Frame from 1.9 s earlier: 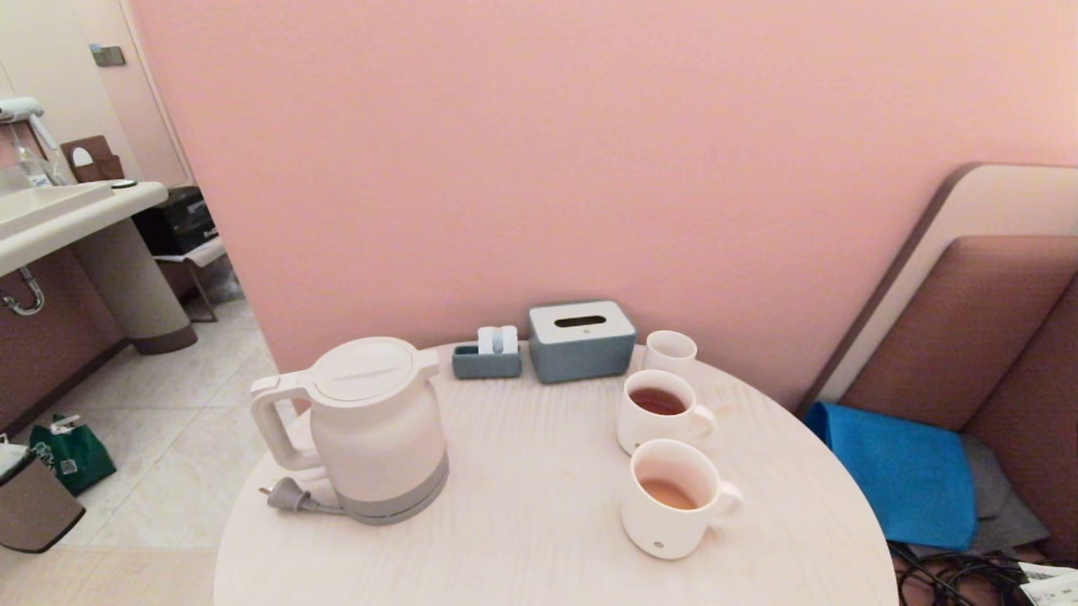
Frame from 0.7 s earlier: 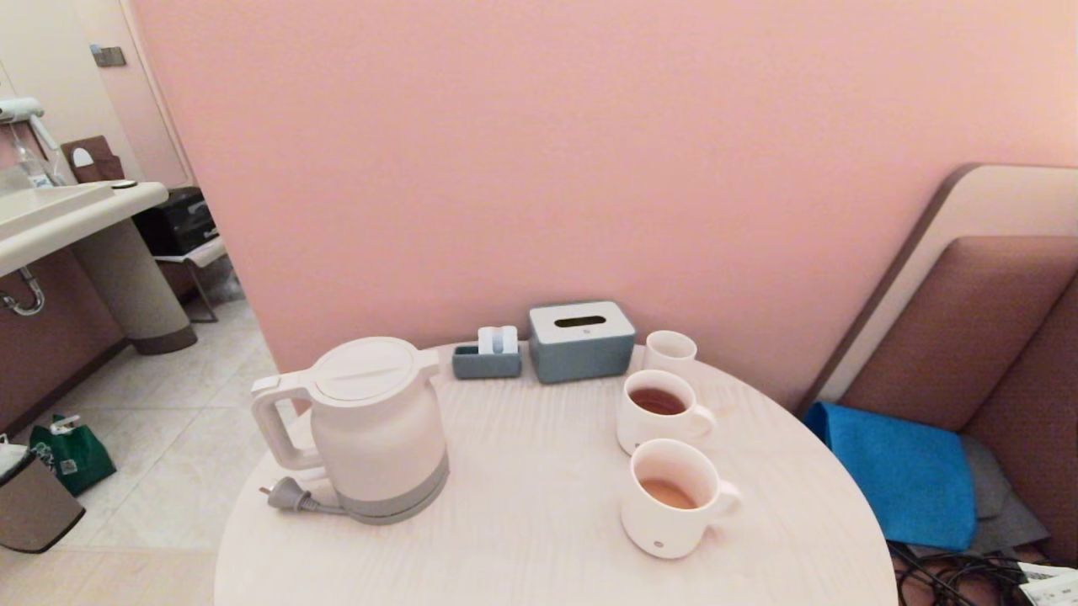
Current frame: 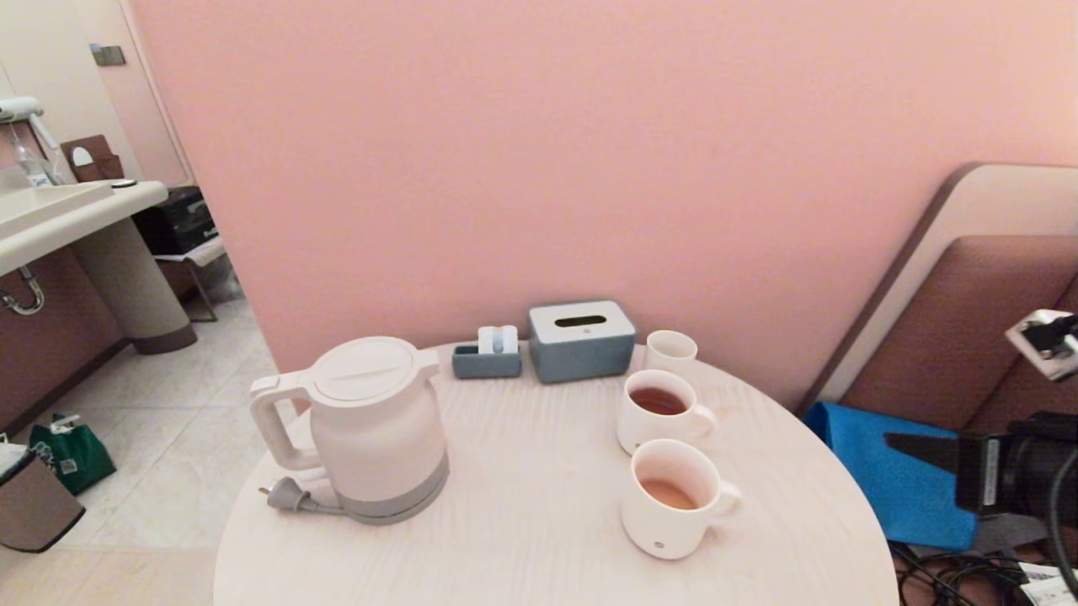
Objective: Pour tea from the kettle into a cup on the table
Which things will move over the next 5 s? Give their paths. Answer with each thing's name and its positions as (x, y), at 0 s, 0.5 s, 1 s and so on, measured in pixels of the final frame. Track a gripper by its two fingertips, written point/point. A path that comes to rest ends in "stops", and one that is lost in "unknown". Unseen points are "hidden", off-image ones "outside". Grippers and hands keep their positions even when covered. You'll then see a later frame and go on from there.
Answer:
white mug with light tea: (675, 500) (675, 500) (675, 500) (675, 500) (675, 500) (671, 497) (667, 494) (664, 492) (663, 491) (658, 487) (653, 476)
robot's right gripper: (889, 428)/(892, 428) (803, 488)/(805, 487) (774, 510)/(776, 510) (766, 526)/(768, 526) (744, 526)/(768, 523) (729, 501)/(790, 499) (709, 487)/(781, 486) (709, 469)/(785, 472) (702, 466)/(779, 470) (696, 481)/(771, 484) (691, 476)/(765, 478)

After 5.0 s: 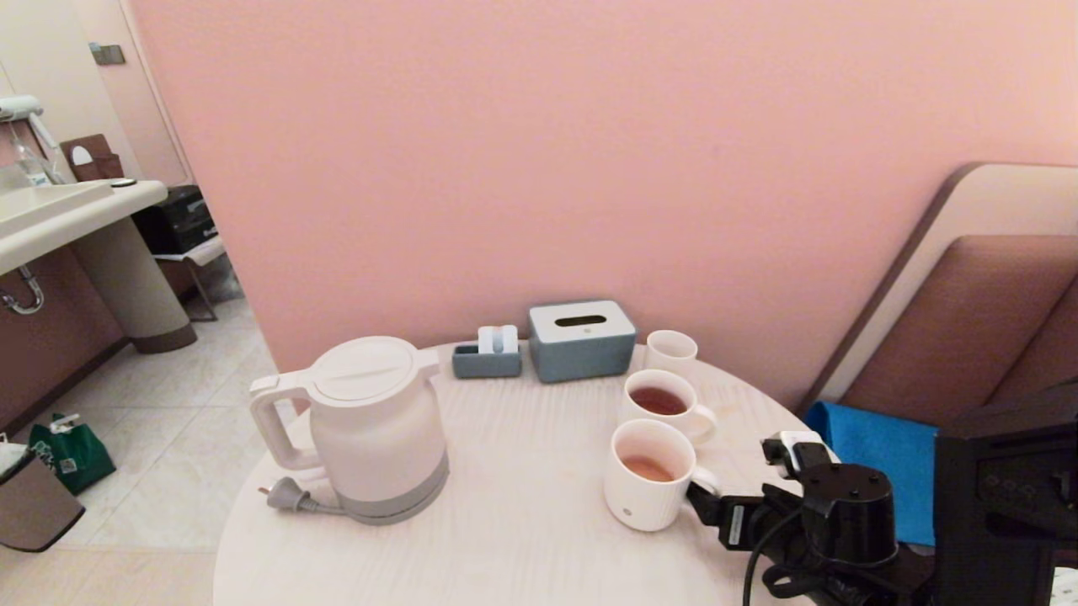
white mug with light tea: (653, 476) (652, 471) (655, 473) (670, 484) (686, 496) (696, 503) (694, 503) stops
robot's right gripper: (691, 476)/(765, 478) (695, 459)/(770, 461) (711, 459)/(754, 461) (732, 462)/(735, 462) (741, 468)/(744, 468) (757, 479)/(760, 479) (756, 479)/(758, 479) stops

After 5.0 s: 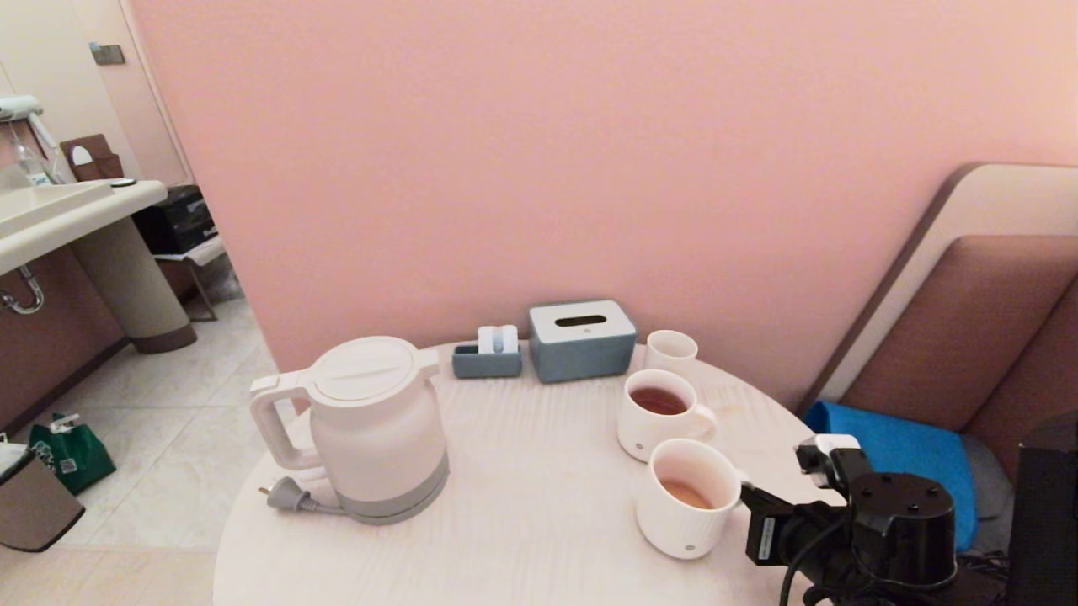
white mug with light tea: (687, 498) (683, 498) (678, 498) (674, 498) (673, 498) (670, 498) (668, 497) (666, 497) (664, 495) stops
robot's right gripper: (749, 483)/(752, 483) (730, 486)/(772, 485) (717, 487)/(781, 485) (715, 490)/(788, 489) (714, 484)/(790, 483) (710, 478)/(786, 478) (705, 477)/(780, 477) (702, 472)/(777, 472) (702, 467)/(776, 469) (699, 461)/(773, 462) (697, 456)/(772, 458)

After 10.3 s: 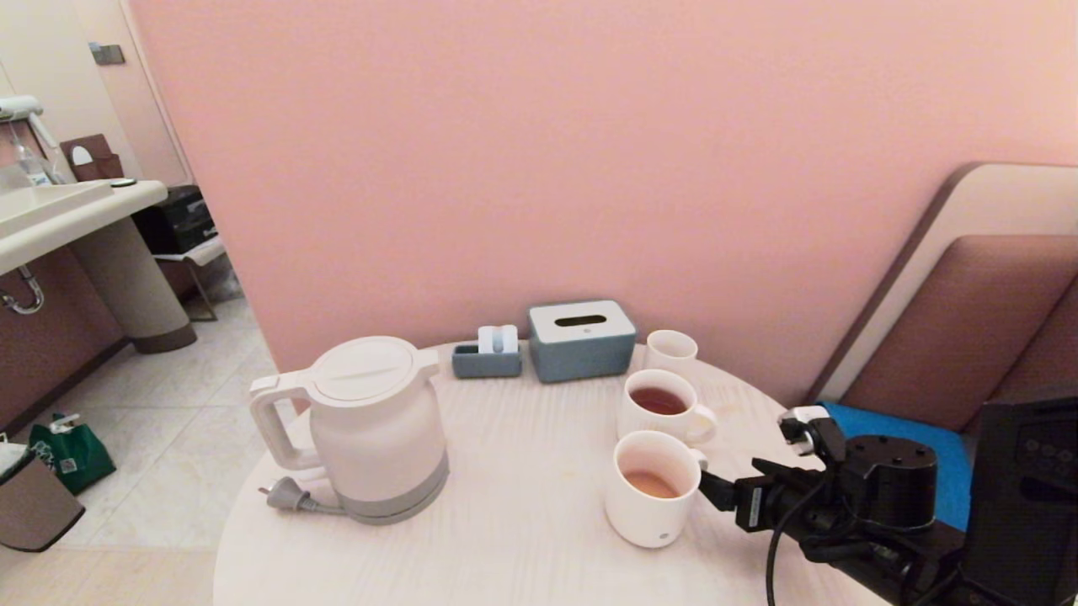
white mug with light tea: (653, 488) (651, 489) (649, 490) (649, 490) (661, 484) (670, 482) (672, 483) (678, 483) (691, 484) (703, 485) (725, 476)
robot's right gripper: (693, 463)/(756, 454) (689, 460)/(752, 451) (682, 459)/(744, 450) (695, 458)/(732, 452) (713, 454)/(716, 453) (718, 459)/(720, 458) (719, 460)/(722, 459) (724, 460)/(726, 460) (743, 460)/(746, 460) (753, 455)/(755, 455) (769, 449)/(772, 449)

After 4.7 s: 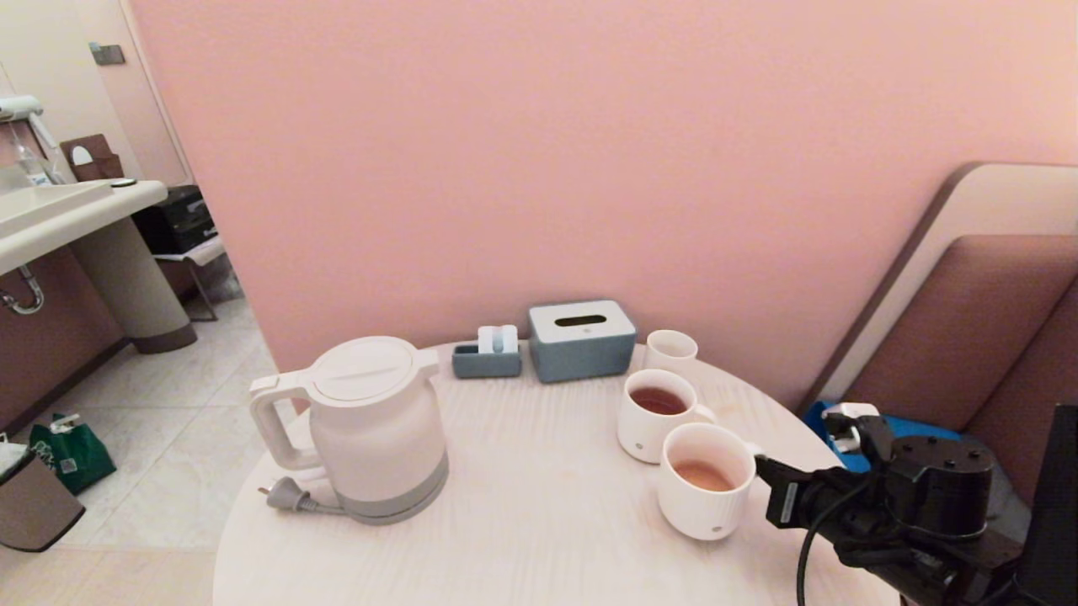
white mug with light tea: (707, 481) (734, 473) (750, 464) (766, 453) (770, 452) (771, 451) (771, 442) (771, 430) (769, 415) (767, 397) (760, 376)
robot's right gripper: (757, 452)/(760, 452) (781, 447)/(784, 447) (800, 440)/(802, 440) (816, 431)/(819, 431) (818, 430)/(821, 430) (817, 429)/(820, 429) (819, 422)/(822, 422) (819, 408)/(821, 408) (817, 394)/(820, 394) (815, 376)/(818, 376) (810, 351)/(813, 352)

